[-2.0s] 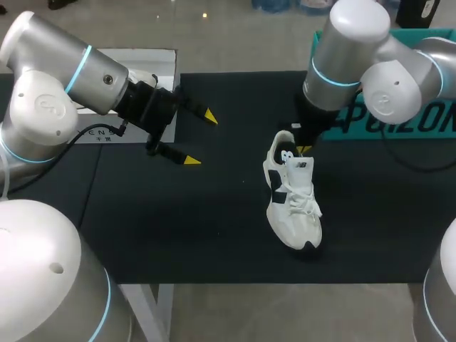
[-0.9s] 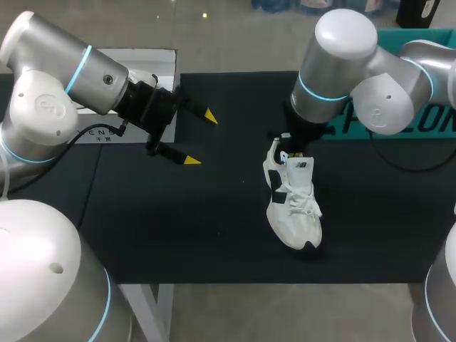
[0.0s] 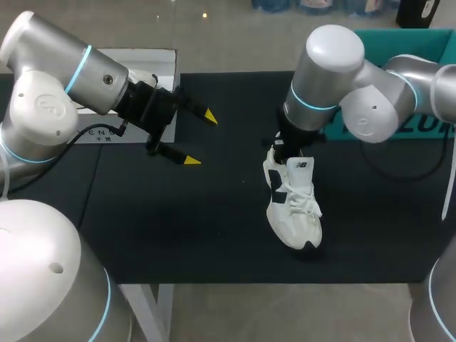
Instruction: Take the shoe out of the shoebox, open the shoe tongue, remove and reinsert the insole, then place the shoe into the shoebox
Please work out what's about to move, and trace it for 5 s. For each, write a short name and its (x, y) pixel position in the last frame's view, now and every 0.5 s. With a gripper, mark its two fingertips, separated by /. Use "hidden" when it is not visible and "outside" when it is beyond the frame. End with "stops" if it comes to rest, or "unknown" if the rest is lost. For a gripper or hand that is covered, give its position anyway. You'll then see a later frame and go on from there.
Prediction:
right gripper: (291, 170)/(294, 170) (295, 158)/(299, 158) (293, 179)/(296, 179) (292, 172)/(296, 172) (294, 157)/(297, 157) (294, 180)/(297, 180) (287, 175)/(307, 174) (277, 162)/(316, 158) (284, 152)/(317, 149) (301, 170)/(316, 169) (303, 170)/(308, 170)

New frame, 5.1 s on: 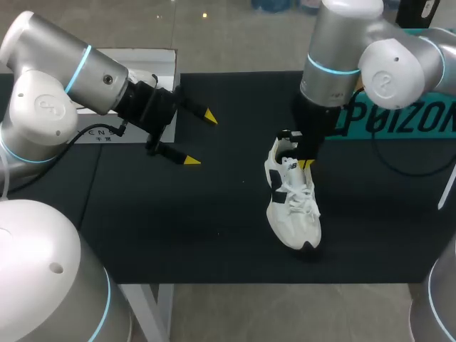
white sneaker with black logo: (293, 193) (293, 193) (293, 193) (293, 193) (293, 193) (293, 193) (293, 193) (293, 193) (293, 193) (299, 177) (317, 139)
right gripper: (302, 170)/(306, 169) (297, 163)/(308, 154) (292, 156)/(311, 138) (292, 153)/(308, 127) (299, 153)/(297, 124) (298, 151)/(288, 123) (290, 150)/(281, 123) (287, 153)/(279, 127) (287, 149)/(282, 130) (292, 127)/(290, 117) (311, 86)/(309, 76)

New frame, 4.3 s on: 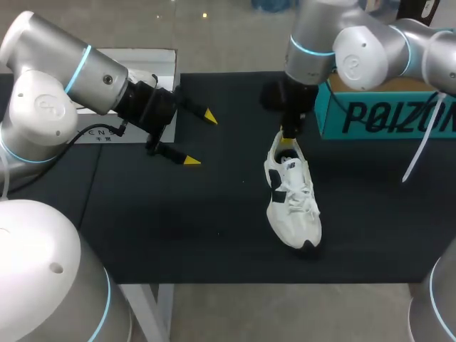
white sneaker with black logo: (292, 192) (310, 154) (328, 116) (343, 87) (354, 70) (368, 57) (374, 47) (375, 30) (392, 26) (400, 45) (403, 64)
right gripper: (285, 143)/(282, 133) (303, 102)/(301, 93) (322, 61)/(320, 52) (343, 31)/(342, 23) (368, 17)/(369, 9) (398, 11)/(402, 4) (422, 14)/(429, 11) (431, 9)/(440, 10) (449, 11)/(454, 11) (455, 29)/(455, 30) (455, 48)/(455, 48)

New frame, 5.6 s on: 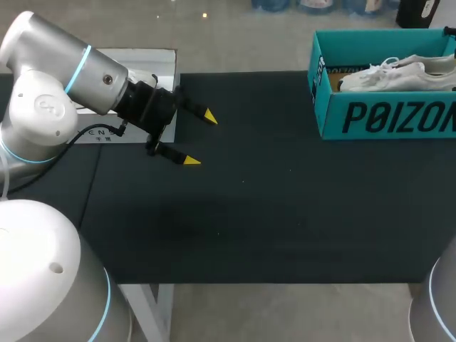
white sneaker with black logo: (402, 82) (395, 97) (388, 104) stops
left gripper: (202, 163)/(217, 124) (202, 163)/(217, 124) (202, 163)/(217, 124) (202, 163)/(217, 124) (202, 163)/(217, 124) (202, 163)/(217, 124) (179, 140)/(198, 102) (128, 108)/(155, 80) (82, 93)/(119, 81) (74, 86)/(113, 84) (55, 76)/(94, 78)
right gripper: (455, 65)/(455, 66) (447, 85)/(455, 86) (440, 95)/(448, 95) (436, 91)/(454, 93) (431, 69)/(455, 73) (427, 54)/(455, 60) stops

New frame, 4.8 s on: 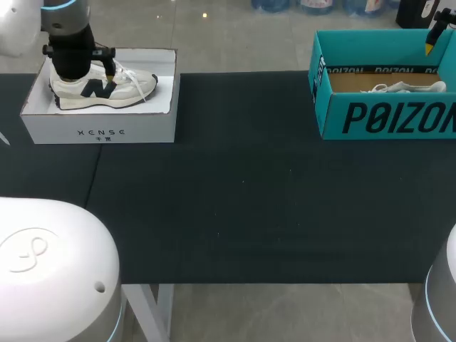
white sneaker with black logo: (102, 86) (102, 86) (102, 86) (102, 86) (102, 86) (102, 86) (102, 86) (105, 86) (106, 74) (123, 53) (161, 68)
left gripper: (71, 83)/(110, 83) (31, 67)/(71, 69) (31, 62)/(68, 63) (35, 66)/(72, 66) (38, 71)/(74, 70) (38, 75)/(74, 74) (43, 77)/(70, 76) (51, 78)/(63, 77) (52, 66)/(60, 65) (67, 43)/(75, 42) (104, 56)/(112, 55)

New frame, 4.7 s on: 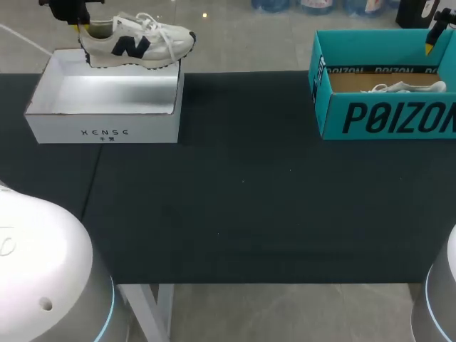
white sneaker with black logo: (134, 43) (179, 84) (225, 125) (254, 157) (259, 174) (264, 191) stops
left gripper: (78, 32)/(85, 31) (122, 72)/(130, 70) (166, 111)/(174, 109) (194, 141)/(202, 139) (199, 157)/(206, 155) (204, 173)/(211, 171) (191, 166)/(210, 160) (178, 159)/(208, 150) (163, 156)/(201, 141) (136, 167)/(170, 143) (140, 174)/(172, 147)

